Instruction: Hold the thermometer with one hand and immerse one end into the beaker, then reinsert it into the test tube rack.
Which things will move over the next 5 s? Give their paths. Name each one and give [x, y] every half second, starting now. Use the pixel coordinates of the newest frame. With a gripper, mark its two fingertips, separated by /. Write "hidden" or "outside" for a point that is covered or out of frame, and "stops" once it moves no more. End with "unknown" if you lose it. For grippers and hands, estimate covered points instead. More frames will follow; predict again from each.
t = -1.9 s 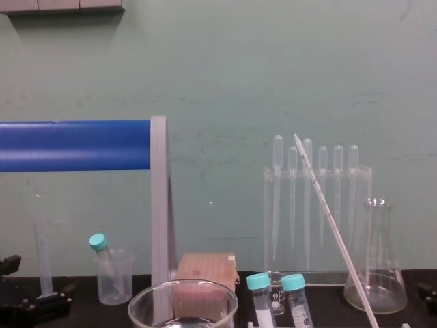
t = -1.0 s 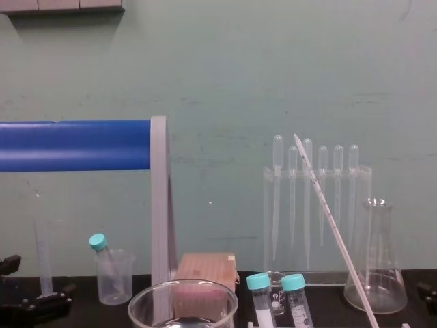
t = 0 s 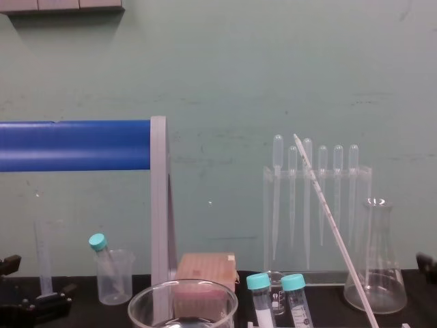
glass thermometer with red bulb: [345, 255] [345, 255] [345, 255] [345, 255] [345, 255] [345, 255] [345, 255] [346, 255] [346, 255] [347, 254] [349, 238]
right gripper: [419, 260]/[436, 247] [383, 138]/[426, 140] [324, 108]/[376, 109] [296, 148]/[345, 150] [288, 169]/[336, 167] [284, 181]/[332, 178] [282, 188]/[329, 185] [285, 192]/[325, 189] [293, 192]/[319, 190] [301, 192]/[312, 191] [309, 170]/[313, 170]

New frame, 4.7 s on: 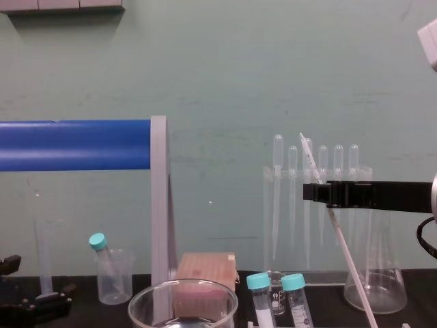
glass thermometer with red bulb: [347, 254] [350, 227] [354, 185] [324, 91] [251, 79] [213, 133] [186, 176] [177, 200] [172, 213] stops
right gripper: [305, 192]/[309, 191] [311, 156]/[316, 155] [322, 103]/[327, 104] [306, 9]/[311, 11] [233, 8]/[239, 8] [191, 47]/[196, 49] [161, 86]/[166, 89] [150, 120]/[155, 123] [143, 137]/[148, 139] [144, 138]/[149, 140] [146, 135]/[151, 137]

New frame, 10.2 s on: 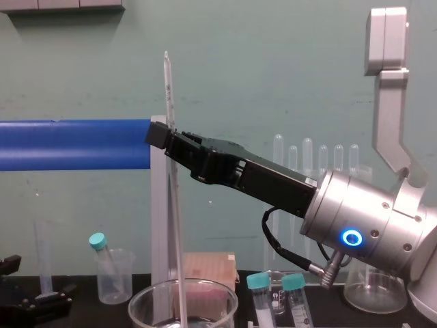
glass thermometer with red bulb: [176, 209] [176, 209] [180, 184] [242, 137] [304, 90] [354, 84] [388, 140] [398, 177] [393, 200] [387, 224] [385, 231]
right gripper: [148, 132]/[154, 134] [148, 132]/[154, 134] [154, 101]/[159, 104] [221, 62]/[227, 64] [289, 23]/[294, 24] [341, 16]/[346, 17] [369, 56]/[374, 58] [376, 90]/[381, 92] [367, 120]/[372, 122] [359, 150]/[364, 151] [356, 159]/[361, 161]

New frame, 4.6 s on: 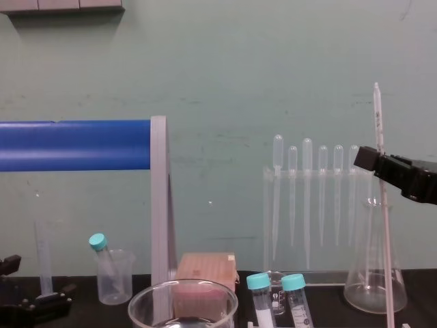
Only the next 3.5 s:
glass thermometer with red bulb: [386, 228] [385, 232] [384, 234] [370, 242] [349, 254] stops
right gripper: [357, 156]/[362, 157] [356, 160]/[360, 161] [354, 163]/[360, 164] [349, 161]/[367, 163] [340, 161]/[381, 164] [337, 161]/[390, 166] outside outside

